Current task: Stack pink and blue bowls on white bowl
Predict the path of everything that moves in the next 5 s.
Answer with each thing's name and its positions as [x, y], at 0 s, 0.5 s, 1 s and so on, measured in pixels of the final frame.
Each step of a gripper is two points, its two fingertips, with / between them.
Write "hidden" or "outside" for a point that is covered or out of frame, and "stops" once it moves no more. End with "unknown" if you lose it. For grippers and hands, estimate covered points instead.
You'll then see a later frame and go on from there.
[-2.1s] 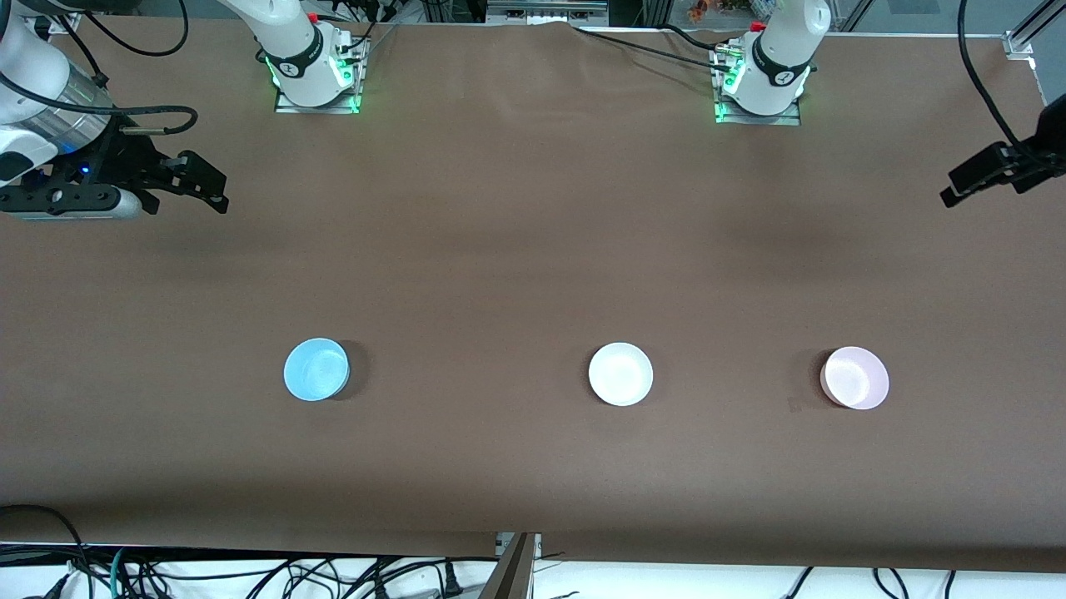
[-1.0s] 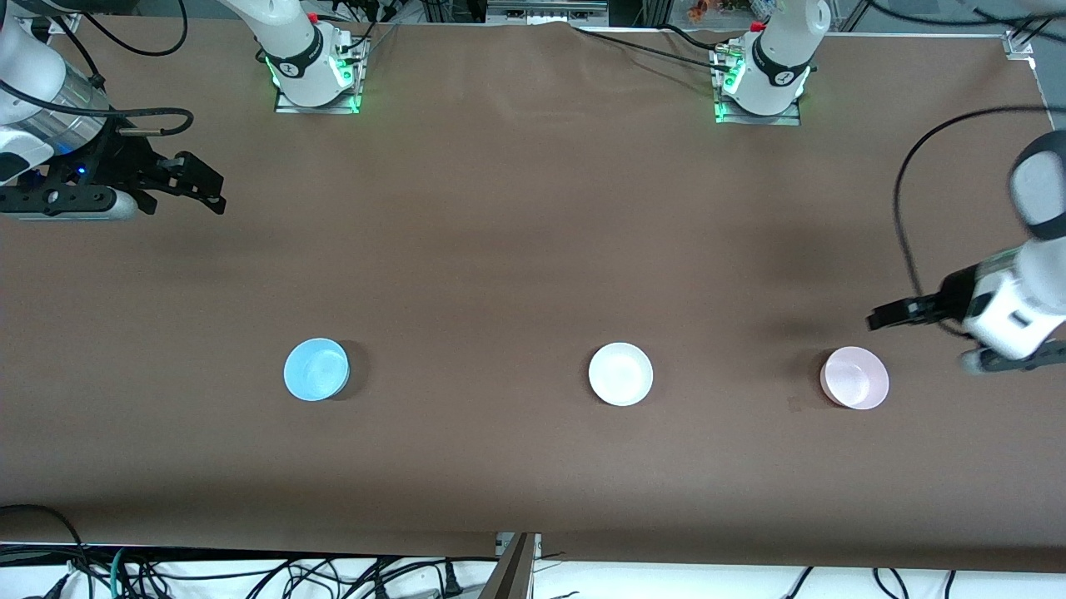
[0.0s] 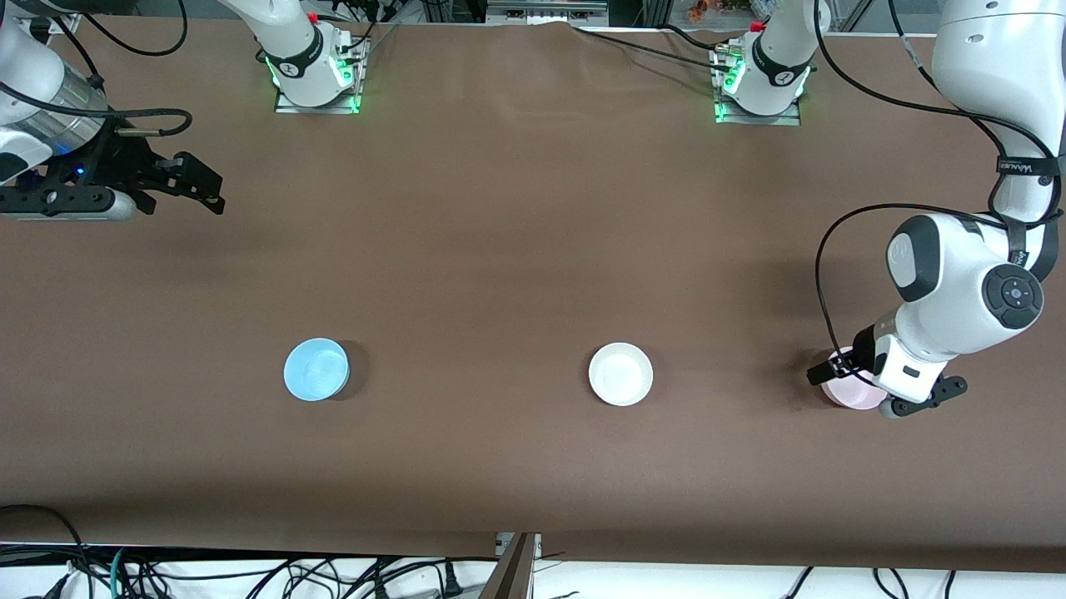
robot's left gripper: [811, 378]/[853, 362] [810, 370]/[856, 363] [814, 373]/[866, 381] [794, 381]/[842, 389] [802, 376]/[848, 385] [800, 373]/[846, 382] [806, 375]/[834, 381] [820, 379]/[822, 380] [821, 378]/[823, 378] [776, 365]/[777, 365] [699, 350]/[701, 349]
robot's right gripper: [156, 210]/[220, 210] [156, 210]/[220, 210] [156, 210]/[219, 210] [156, 210]/[219, 210] [156, 210]/[219, 210] [156, 210]/[219, 210] [156, 210]/[219, 211] [157, 214]/[220, 214] [154, 222]/[217, 223] [151, 242]/[214, 243] [154, 250]/[216, 252]

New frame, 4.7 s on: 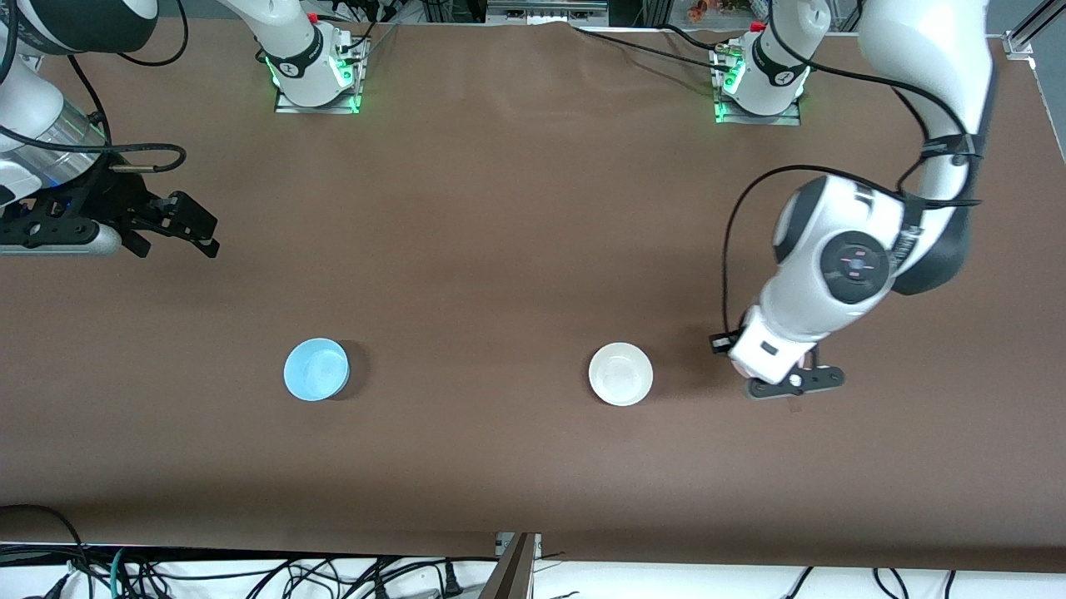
pink bowl: hidden hidden [674, 364] [635, 366] [622, 370] [623, 373] [628, 374] [630, 374] hidden hidden hidden
blue bowl: [316, 369] [316, 369] [316, 369] [316, 369] [316, 369] [316, 369] [316, 369] [315, 369] [325, 368] [335, 367] [345, 366]
robot's left gripper: [734, 353]/[736, 353] [683, 359]/[685, 358] [641, 378]/[642, 377] [601, 382]/[603, 382] [596, 389]/[597, 388] [596, 388]/[597, 387] [601, 390]/[602, 389] [595, 399]/[610, 390] [596, 425]/[633, 404] [598, 424]/[631, 406] [638, 401]/[673, 388]
robot's right gripper: [150, 252]/[213, 253] [170, 239]/[230, 241] [194, 251]/[251, 251] [228, 305]/[280, 304] [254, 346]/[301, 344] [251, 369]/[291, 367] [268, 369]/[294, 368] [279, 369]/[286, 368] [283, 371]/[284, 371] [286, 371]/[287, 371] [311, 363]/[312, 363]

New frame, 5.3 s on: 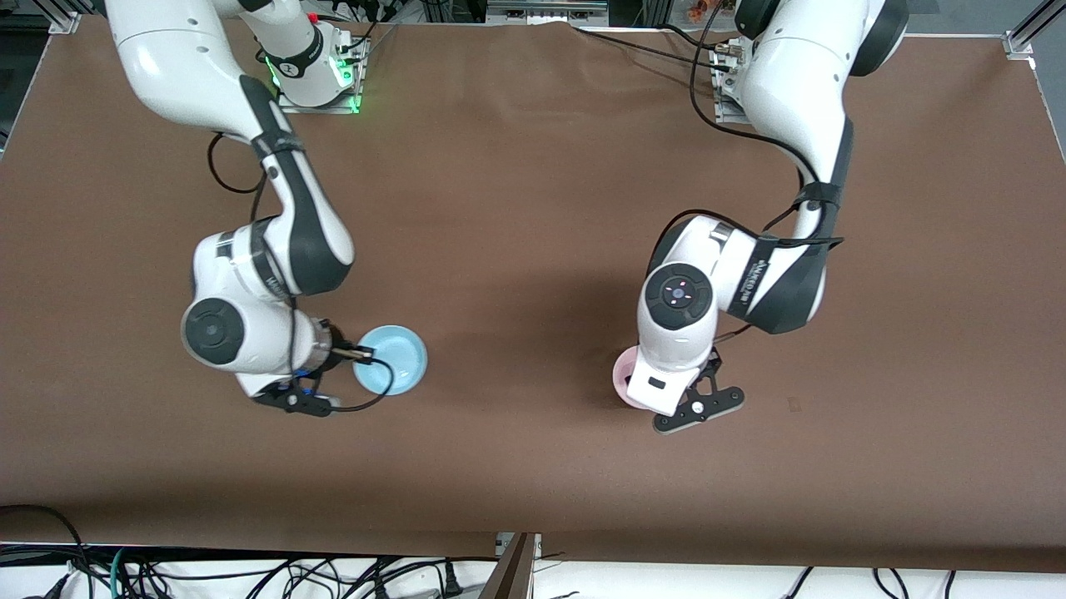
blue bowl: [390, 359] [468, 355] [553, 369] [620, 364] [642, 359] stops
robot's left gripper: [651, 395]/[688, 381] [783, 400]/[819, 397] [940, 361]/[980, 355] [921, 295]/[959, 291] [858, 287]/[896, 280] [869, 294]/[908, 290] [880, 296]/[923, 293] [875, 295]/[921, 290] [877, 294]/[927, 283] [878, 284]/[932, 272] [885, 285]/[943, 282]
robot's right gripper: [354, 353]/[355, 353] [434, 339]/[434, 340] [526, 350]/[526, 351] [596, 348]/[597, 349] [621, 342]/[621, 342] [615, 347]/[615, 348] [615, 347]/[615, 348] [613, 349]/[614, 349] [609, 349]/[610, 349] [600, 348]/[601, 348] [599, 345]/[606, 347]

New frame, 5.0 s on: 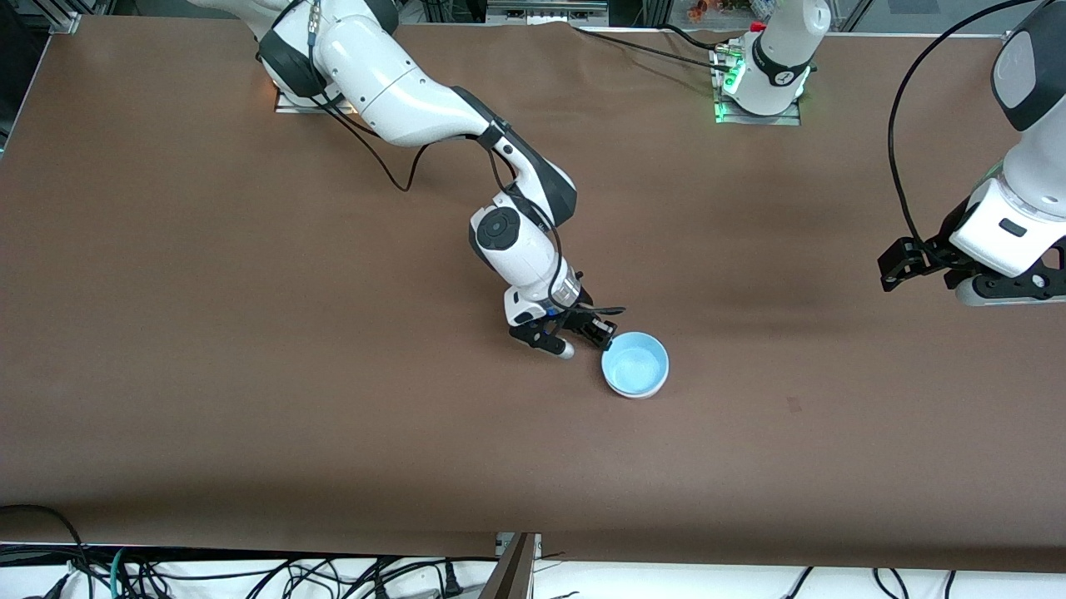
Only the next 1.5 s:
robot's right gripper: [599, 345]/[606, 347] [594, 336]/[616, 344] [504, 334]/[551, 351] [354, 293]/[410, 303]

